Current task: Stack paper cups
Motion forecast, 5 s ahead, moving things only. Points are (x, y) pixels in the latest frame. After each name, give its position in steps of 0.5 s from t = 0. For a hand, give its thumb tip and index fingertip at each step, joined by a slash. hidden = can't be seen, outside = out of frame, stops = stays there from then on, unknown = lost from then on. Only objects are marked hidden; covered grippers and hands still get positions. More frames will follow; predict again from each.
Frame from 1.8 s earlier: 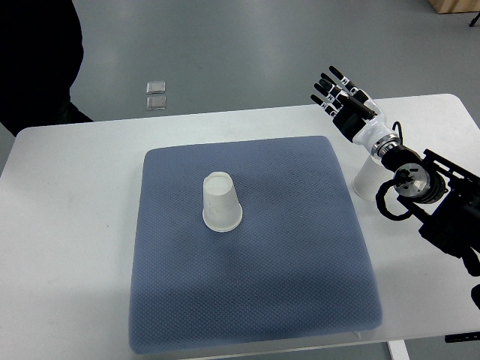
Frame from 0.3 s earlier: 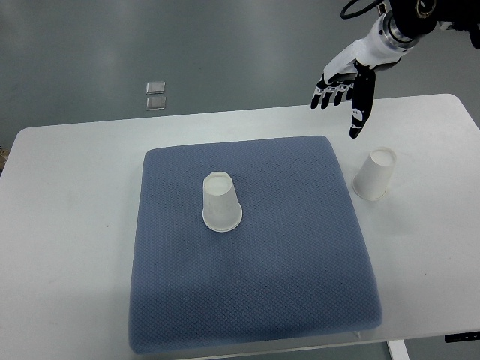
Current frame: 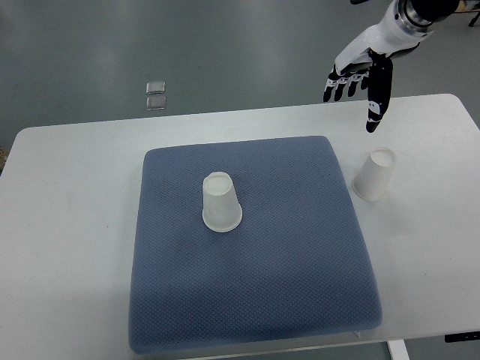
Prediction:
white paper cup: (373, 175) (373, 175) (373, 175) (373, 175) (373, 175) (373, 175) (373, 175) (373, 175) (382, 132) (375, 96) (307, 109)
black and white robot hand: (370, 131)/(325, 101) (389, 129)/(343, 99) (398, 139)/(362, 105) (396, 161)/(367, 125) (397, 175)/(371, 140) (396, 178)/(373, 143) (393, 178)/(373, 146) (391, 177)/(374, 148) (403, 131)/(382, 102) (399, 94)/(373, 63) (330, 105)/(301, 73)

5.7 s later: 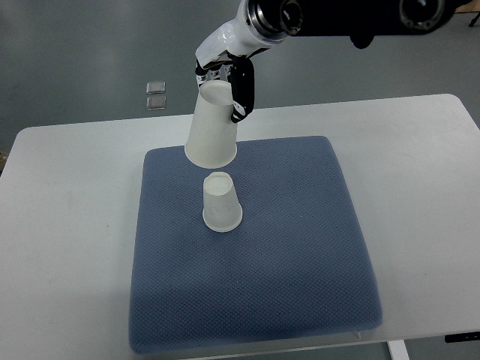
white paper cup: (212, 127) (206, 136) (208, 144) (215, 154) (220, 159) (222, 162) (223, 165) (222, 168) (222, 170) (222, 179) (221, 200)
black and white robot hand: (235, 121)/(200, 85) (228, 131)/(196, 97) (229, 141)/(200, 108) (236, 151)/(209, 119) (240, 156)/(214, 125) (243, 159)/(217, 128) (244, 163)/(217, 132) (243, 167)/(216, 137) (242, 169)/(216, 139) (241, 172)/(215, 142) (241, 165)/(215, 137)

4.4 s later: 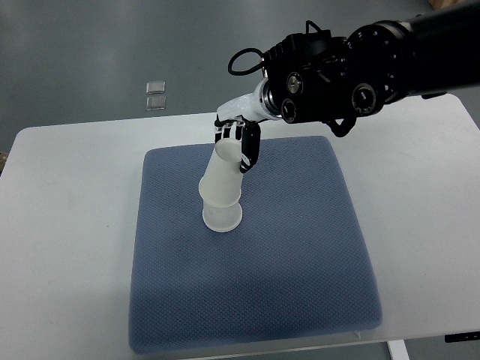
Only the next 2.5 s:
white paper cup: (223, 174) (221, 200) stops
black and white robot hand: (243, 172)/(217, 142) (236, 173)/(208, 145) (262, 131)/(242, 106) (288, 90)/(276, 68) (313, 74)/(305, 54) (335, 96)/(325, 73)

